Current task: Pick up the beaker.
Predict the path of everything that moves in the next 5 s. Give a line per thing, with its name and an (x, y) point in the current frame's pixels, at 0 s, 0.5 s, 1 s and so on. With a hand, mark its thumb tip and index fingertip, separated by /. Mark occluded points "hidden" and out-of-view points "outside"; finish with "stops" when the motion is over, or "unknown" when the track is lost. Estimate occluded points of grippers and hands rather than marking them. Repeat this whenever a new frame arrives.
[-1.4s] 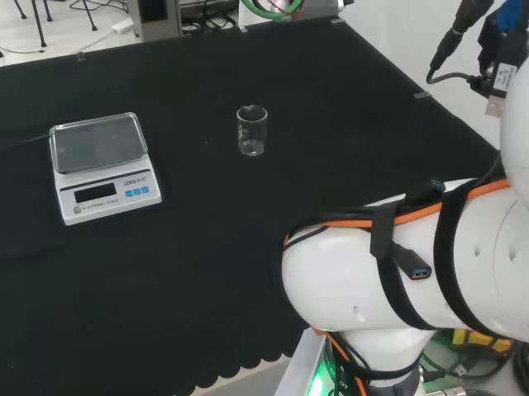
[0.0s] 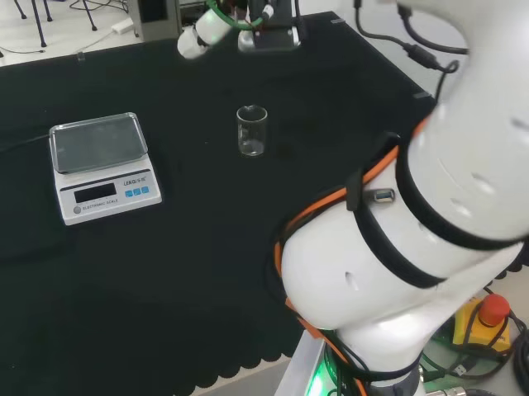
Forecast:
clear glass beaker: (252, 130) (252, 130) (252, 130) (252, 130) (252, 130) (252, 130) (252, 130) (253, 130) (255, 129) (242, 111) (235, 101)
robot hand: (186, 52)/(283, 35) (204, 72)/(292, 50) (222, 92)/(301, 65) (222, 106)/(291, 78) (217, 118)/(277, 90) (218, 131)/(270, 103) (228, 146)/(274, 116) (238, 146)/(271, 121) (248, 147)/(268, 126) (236, 129)/(256, 108) (229, 118)/(249, 97)

